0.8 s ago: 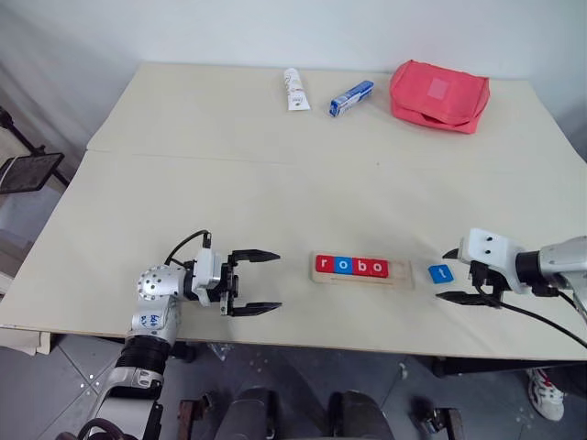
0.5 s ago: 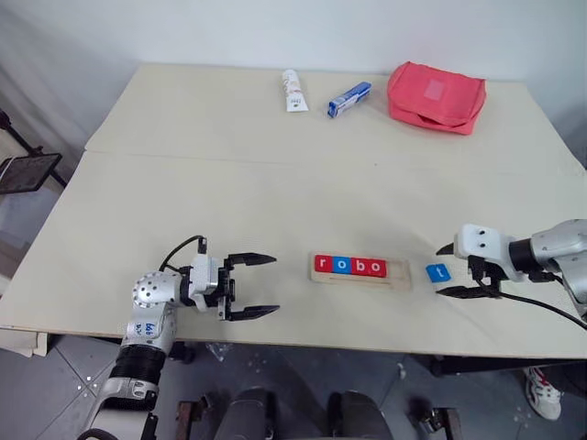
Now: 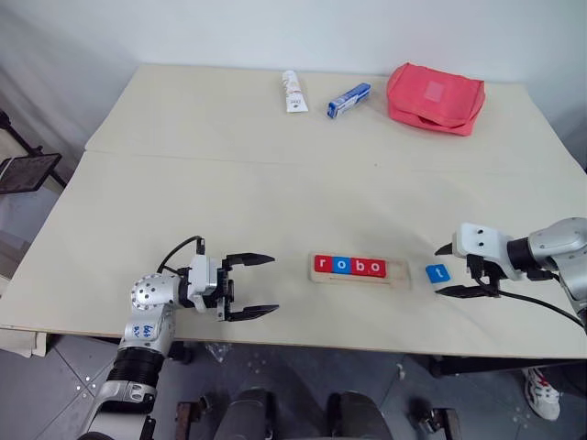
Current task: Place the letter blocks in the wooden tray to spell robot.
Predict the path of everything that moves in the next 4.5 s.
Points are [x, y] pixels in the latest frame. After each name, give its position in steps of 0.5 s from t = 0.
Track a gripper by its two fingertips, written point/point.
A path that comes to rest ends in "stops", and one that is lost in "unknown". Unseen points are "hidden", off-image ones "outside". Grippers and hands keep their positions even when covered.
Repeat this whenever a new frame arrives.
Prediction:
blue letter t block: [438, 273] [432, 276] [405, 261] [400, 267] stops
left gripper: [275, 259]/[280, 306] [277, 258]/[280, 306] [274, 258]/[274, 306] [273, 256]/[272, 304] [272, 256]/[272, 304] [273, 257]/[274, 304] [273, 256]/[274, 304] [273, 256]/[274, 304] [271, 251]/[275, 296] [244, 235]/[254, 278]
right gripper: [434, 254]/[434, 291] [433, 266]/[433, 285] [407, 253]/[404, 271] [403, 258]/[401, 277] [406, 256]/[403, 286] [412, 267]/[408, 298] [413, 280]/[411, 293] [403, 277]/[401, 281] [410, 271]/[408, 285] [453, 272]/[450, 308]

